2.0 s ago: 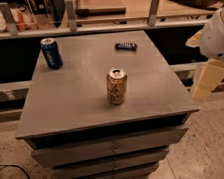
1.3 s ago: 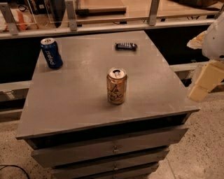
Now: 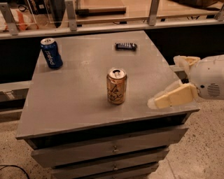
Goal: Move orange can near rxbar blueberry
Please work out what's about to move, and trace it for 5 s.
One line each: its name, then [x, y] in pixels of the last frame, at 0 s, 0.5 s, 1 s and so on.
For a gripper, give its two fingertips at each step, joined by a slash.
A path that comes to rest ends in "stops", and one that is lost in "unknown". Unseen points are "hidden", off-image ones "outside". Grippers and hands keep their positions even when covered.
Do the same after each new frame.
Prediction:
orange LaCroix can: [117, 86] [117, 86] [117, 86] [117, 86] [117, 86] [117, 86] [116, 86] [115, 86] [115, 86] [138, 84] [162, 81]
robot gripper: [150, 104]/[175, 59] [147, 104]/[175, 59] [136, 107]/[165, 63] [121, 111]/[151, 70] [110, 112]/[139, 73] [103, 111]/[131, 73] [98, 106]/[121, 74] [102, 99]/[120, 76] [107, 93]/[118, 78] [129, 90]/[142, 74] [152, 86]/[165, 71]

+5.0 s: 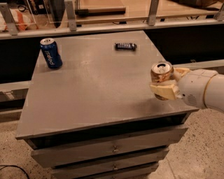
orange LaCroix can: [162, 81] [166, 77] [170, 74] [172, 68] [171, 59] [167, 52] [162, 47] [158, 45] [154, 44] [150, 42] [147, 42]
robot gripper: [152, 86]/[165, 71] [155, 82]/[169, 69] [159, 77]/[173, 67] [161, 71]/[176, 62] [159, 60]/[174, 53] [156, 53]/[170, 48] [152, 48]/[166, 43] [148, 46]/[162, 41] [145, 45]/[158, 40] [142, 43]/[155, 38] [138, 43]/[151, 38]

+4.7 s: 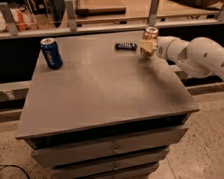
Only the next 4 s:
orange LaCroix can: [149, 42] [146, 42] [144, 42] [143, 42] stops
robot gripper: [140, 43]/[153, 38] [137, 43]/[150, 38] [135, 43]/[148, 38] [134, 43]/[147, 38] [133, 43]/[146, 38] [129, 46]/[153, 37] [129, 47]/[160, 37] [134, 49]/[167, 37] [144, 52]/[175, 40]

